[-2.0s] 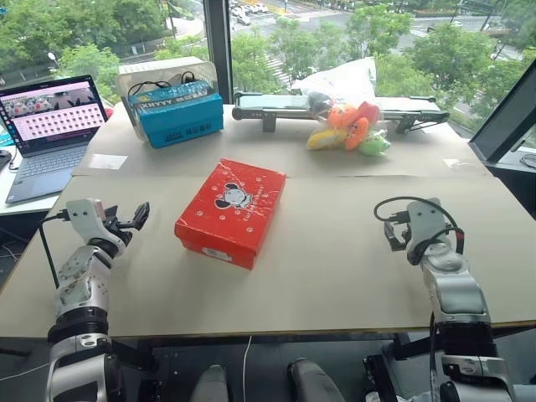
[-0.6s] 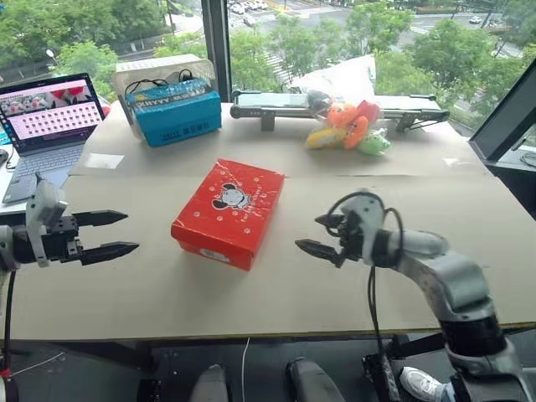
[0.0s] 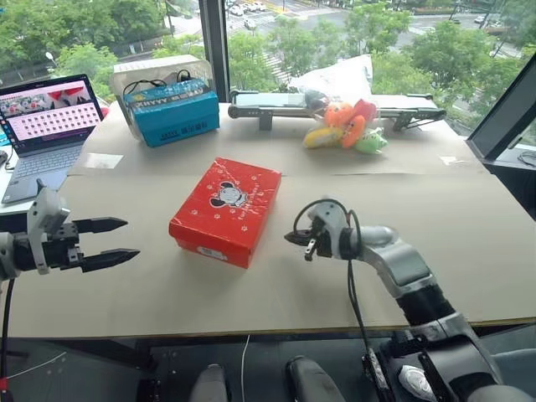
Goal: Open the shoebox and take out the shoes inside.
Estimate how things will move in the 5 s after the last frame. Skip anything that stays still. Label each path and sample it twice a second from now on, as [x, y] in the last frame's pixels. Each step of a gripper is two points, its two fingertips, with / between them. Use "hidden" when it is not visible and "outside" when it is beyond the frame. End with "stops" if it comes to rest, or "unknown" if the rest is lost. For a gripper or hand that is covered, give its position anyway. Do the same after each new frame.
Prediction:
red shoebox: [228, 213] [228, 213] [224, 205] [209, 199] [186, 197] [196, 213] [196, 213] [196, 213] [198, 211] [201, 213] [206, 214]
brown shoe: hidden hidden [246, 214] [238, 212] [233, 214] [233, 214] [233, 214] [233, 214] [233, 214] [234, 215] [240, 212]
brown shoe: hidden hidden [212, 211] [202, 207] [195, 209] [195, 209] [195, 209] [195, 209] [196, 208] [198, 210] [205, 211]
left gripper: [128, 223]/[141, 251] [128, 223]/[142, 250] [130, 223]/[143, 250] [109, 234]/[125, 263] [96, 232]/[115, 263] [99, 228]/[119, 259] [113, 227]/[132, 257] [118, 229]/[138, 259] stops
right gripper: [289, 234]/[284, 237] [270, 221]/[266, 224] [255, 176]/[253, 180] [195, 137]/[192, 140] [177, 162]/[174, 167] [214, 157]/[209, 163] [219, 173]/[206, 192] [219, 185]/[209, 206] [221, 194]/[212, 214] [224, 198]/[216, 212] [231, 197]/[226, 206]

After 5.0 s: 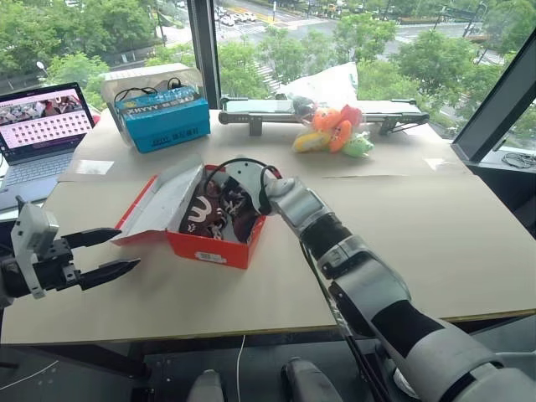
red shoebox: [206, 214] [209, 213] [211, 210] stops
brown shoe: [240, 212] [243, 211] [246, 201] [247, 135] [300, 144] [312, 175] [310, 187] [316, 192] [320, 193] stops
left gripper: [121, 231]/[141, 260] [125, 229]/[144, 258] [128, 227]/[146, 256] [129, 223]/[147, 252] [138, 214]/[155, 243] [143, 212]/[159, 240] [142, 211]/[158, 240] [142, 209]/[157, 238] [144, 208]/[160, 237] [146, 211]/[162, 240] [149, 218]/[164, 247]
right gripper: [230, 198]/[225, 206] [235, 195]/[230, 203] [239, 184]/[234, 191] [247, 114]/[243, 122] [305, 130]/[300, 137] [319, 163]/[314, 170] [324, 171]/[312, 179] [343, 160]/[323, 168] [318, 162]/[297, 177] [254, 173]/[239, 198] [218, 184]/[205, 213]

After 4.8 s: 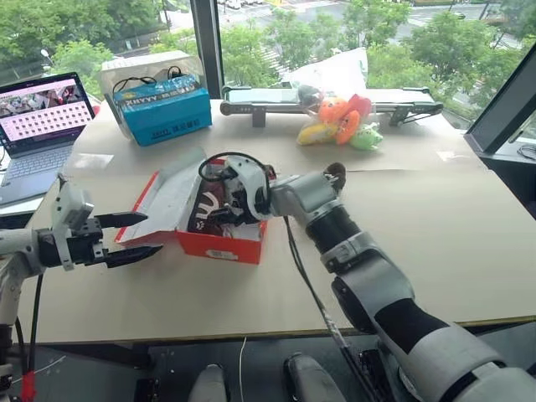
red shoebox: [213, 209] [212, 210] [213, 210] [214, 210] [220, 206] [226, 203] [228, 207] [223, 213] [216, 218] [216, 219] [221, 219]
brown shoe: [323, 193] [323, 193] [324, 194] [325, 195] [325, 194] [327, 194] [327, 197] [318, 202] [308, 206] [307, 208] [312, 210]
brown shoe: [209, 207] [209, 207] [211, 207] [217, 205] [224, 195] [234, 171] [303, 150] [348, 172] [346, 205] [348, 218] [354, 217]
left gripper: [148, 217]/[163, 246] [149, 219]/[165, 249] [148, 220]/[163, 251] [148, 222]/[163, 252] [148, 220]/[163, 250] [150, 219]/[165, 249] [157, 222]/[170, 251] [164, 226]/[177, 255] [168, 224]/[180, 254] [157, 221]/[174, 245] [137, 216]/[161, 231]
right gripper: [219, 184]/[206, 214] [217, 184]/[203, 211] [217, 191]/[206, 209] [221, 195]/[215, 206] [230, 184]/[225, 192] [241, 159]/[236, 167] [309, 138]/[304, 147] [355, 158]/[349, 167] [348, 193]/[343, 203] [358, 208]/[349, 218] [379, 210]/[363, 220]

